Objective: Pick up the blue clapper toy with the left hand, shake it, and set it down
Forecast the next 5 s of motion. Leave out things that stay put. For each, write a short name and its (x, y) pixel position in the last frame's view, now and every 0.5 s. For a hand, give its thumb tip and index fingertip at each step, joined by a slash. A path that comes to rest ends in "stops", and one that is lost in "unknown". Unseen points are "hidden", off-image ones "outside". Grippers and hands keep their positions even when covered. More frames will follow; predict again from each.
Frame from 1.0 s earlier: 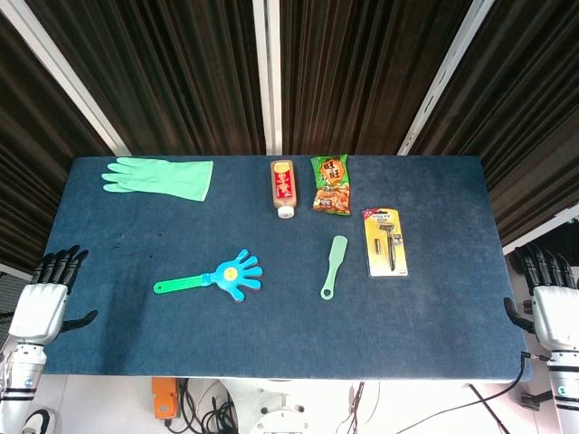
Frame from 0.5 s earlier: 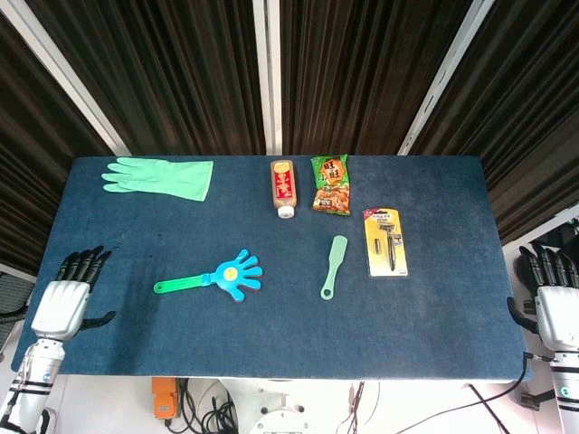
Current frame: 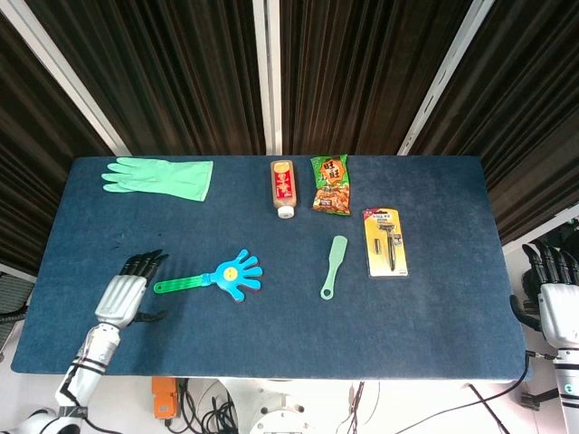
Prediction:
blue hand clapper toy: (215, 278) (215, 278) (215, 278) (214, 271) (213, 268) (212, 267) (212, 265) (211, 263) (206, 250) (190, 234) (198, 250)
left robot hand: (166, 313)/(167, 255) (195, 302)/(196, 256) (206, 295)/(211, 264) (199, 288)/(203, 260) (196, 285)/(201, 261) (193, 283)/(201, 261) (191, 282)/(196, 260) (188, 277)/(188, 262) (188, 272)/(186, 260) (180, 264)/(179, 253) (175, 266)/(174, 253)

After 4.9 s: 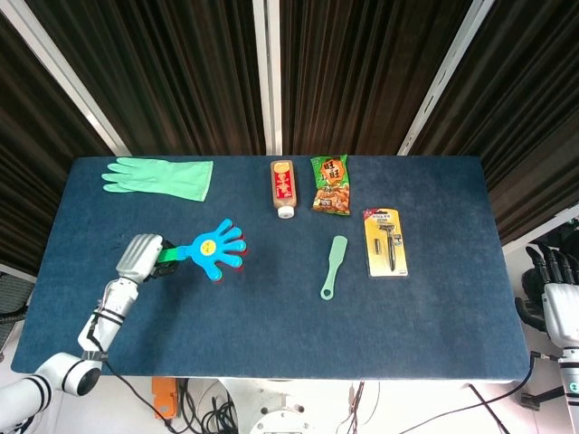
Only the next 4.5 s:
blue hand clapper toy: (197, 250) (201, 250) (137, 196) (180, 249) (202, 264) (181, 232) (199, 260) (219, 284) (228, 265) (229, 265)
left robot hand: (174, 267)/(173, 253) (178, 265)/(177, 251) (165, 239)/(158, 231) (168, 265)/(169, 254) (175, 276)/(177, 262) (181, 264)/(179, 252) (181, 276)/(184, 264) (187, 286)/(192, 271) (196, 276)/(201, 250) (182, 286)/(188, 228)

